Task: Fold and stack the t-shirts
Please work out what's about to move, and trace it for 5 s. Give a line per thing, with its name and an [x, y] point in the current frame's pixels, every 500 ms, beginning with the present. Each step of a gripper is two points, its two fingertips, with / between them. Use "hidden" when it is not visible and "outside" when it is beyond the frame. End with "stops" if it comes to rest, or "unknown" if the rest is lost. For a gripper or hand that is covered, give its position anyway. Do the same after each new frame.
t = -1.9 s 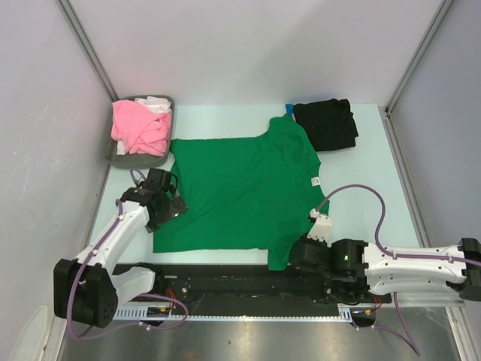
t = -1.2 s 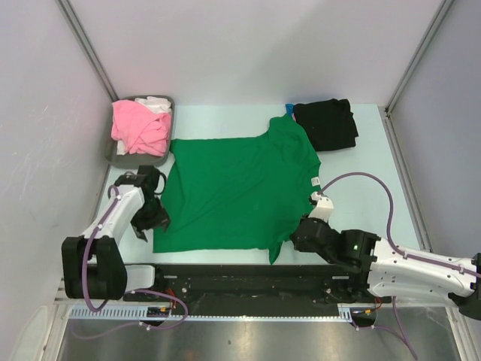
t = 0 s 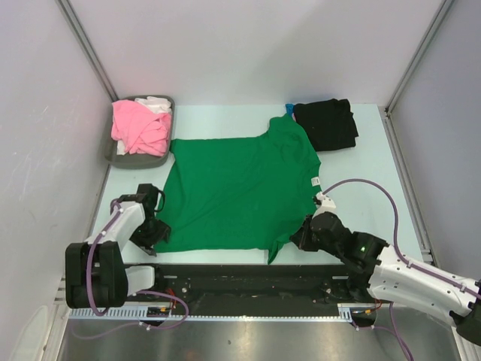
green t-shirt: [242, 191] [243, 191] [244, 190] [248, 178] [250, 179] [250, 183] [251, 178] stops
robot's left gripper: [154, 255]/[165, 242] [162, 246]/[164, 243] [159, 242]/[159, 242] [157, 218]/[157, 218] [158, 216]/[158, 216] [162, 216]/[162, 216] [163, 198]/[163, 198] [172, 194]/[172, 194] [174, 198]/[174, 198] [174, 199]/[174, 199] [167, 197]/[173, 190]
robot's right gripper: [292, 238]/[292, 238] [294, 238]/[294, 238] [298, 236]/[298, 236] [314, 210]/[314, 210] [331, 215]/[331, 215] [320, 211]/[320, 211] [318, 199]/[318, 199] [314, 187]/[314, 187] [304, 164]/[304, 164] [294, 160]/[294, 160] [279, 145]/[299, 152]

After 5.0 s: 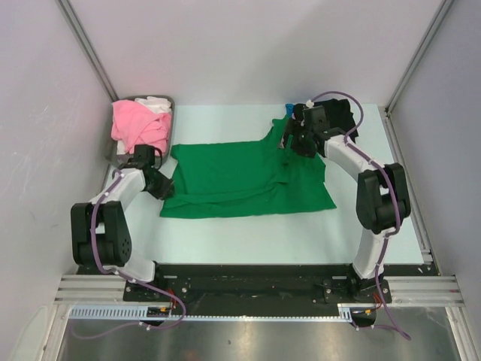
green t-shirt: [251, 176] [251, 176] [251, 176] [251, 176] [251, 176] [250, 176] [250, 176] [250, 177] [254, 177] [258, 190] [259, 200]
robot's left gripper: [170, 196]/[173, 193] [159, 208]/[176, 188] [168, 241]/[182, 221] [172, 224]/[182, 206] [176, 215]/[179, 210] [175, 215]/[175, 215] [175, 217]/[175, 217] [176, 218]/[176, 218] [172, 215]/[172, 215] [173, 229]/[173, 229] [172, 241]/[173, 238]
robot's right gripper: [279, 147]/[297, 153] [288, 159]/[313, 165] [290, 197]/[315, 202] [289, 198]/[313, 203] [293, 197]/[317, 202] [302, 208]/[323, 218] [315, 210]/[330, 225] [324, 204]/[327, 208] [343, 189]/[343, 189] [349, 210]/[349, 210] [345, 222]/[345, 222]

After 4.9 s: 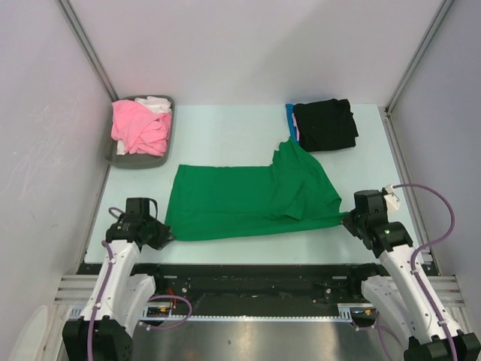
robot's left gripper: [172, 237]/[172, 237] [167, 251]/[177, 235] [170, 222]/[180, 206] [172, 220]/[182, 205] [173, 222]/[183, 207] [174, 223]/[184, 208] [175, 225]/[185, 211] [171, 198]/[185, 182] [173, 202]/[187, 186] stops
robot's right gripper: [346, 220]/[346, 220] [338, 215]/[357, 236] [302, 197]/[323, 210] [287, 203]/[308, 214] [283, 204]/[304, 215] [274, 191]/[294, 202] [269, 153]/[288, 164] [293, 130]/[313, 137] [284, 142]/[301, 146] [270, 145]/[288, 144] [274, 128]/[293, 129]

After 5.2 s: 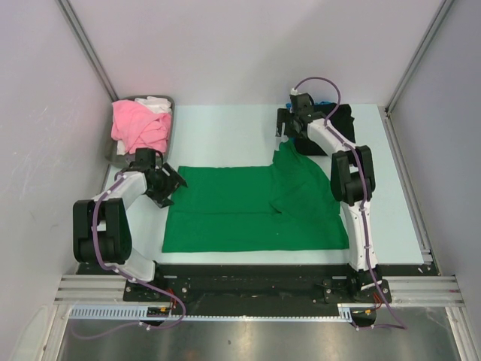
robot's left gripper: [173, 202]/[187, 187] [174, 202]/[187, 187] [174, 202]/[187, 187] [175, 202]/[187, 187] [175, 203]/[187, 188] [175, 203]/[187, 188] [175, 203]/[187, 188] [175, 198]/[183, 190] [168, 174]/[174, 168] [171, 173]/[184, 167] [174, 170]/[185, 166]
robot's right gripper: [278, 135]/[296, 136] [280, 140]/[295, 141] [290, 144]/[293, 145] [286, 144]/[296, 145] [286, 141]/[298, 145] [291, 140]/[299, 144] [294, 142]/[298, 144] [294, 143]/[294, 143] [283, 134]/[283, 134] [286, 140]/[286, 140] [289, 140]/[289, 140]

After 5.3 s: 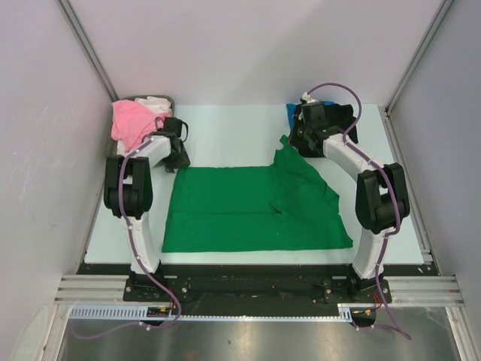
green t-shirt: [259, 207] [259, 207] [259, 206] [259, 213] [257, 220] stops
robot's left gripper: [175, 171]/[185, 168] [182, 169]/[182, 169] [179, 168]/[179, 168] [173, 186]/[173, 186] [171, 195]/[171, 195] [165, 213]/[177, 205] [168, 196]/[187, 182] [179, 193]/[197, 181] [171, 214]/[188, 202] [175, 204]/[190, 193] [174, 207]/[188, 195]
robot's right gripper: [288, 141]/[288, 141] [291, 141]/[291, 141] [306, 138]/[306, 138] [320, 156]/[320, 156] [325, 188]/[325, 188] [317, 221]/[323, 223] [309, 197]/[335, 205] [317, 181]/[337, 193] stops

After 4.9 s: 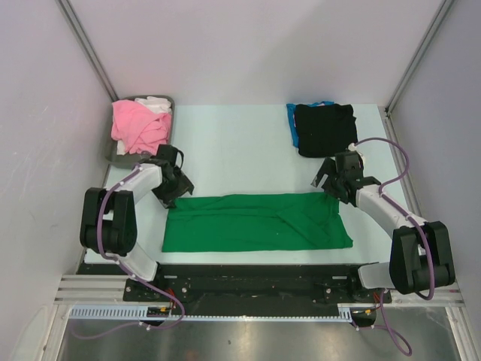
robot's left gripper: [174, 206]/[189, 194] [178, 204]/[178, 204] [174, 199]/[174, 199] [174, 197]/[174, 197] [173, 197]/[173, 197] [165, 203]/[177, 190] [166, 191]/[179, 177] [181, 194]/[193, 182] [181, 198]/[193, 185] stops
robot's right gripper: [314, 183]/[334, 194] [314, 183]/[333, 194] [317, 184]/[334, 194] [326, 193]/[326, 193] [333, 196]/[333, 196] [327, 185]/[347, 199] [314, 178]/[334, 188] [285, 203]/[304, 206] [280, 201]/[298, 202] [286, 204]/[291, 204] [285, 210]/[285, 210]

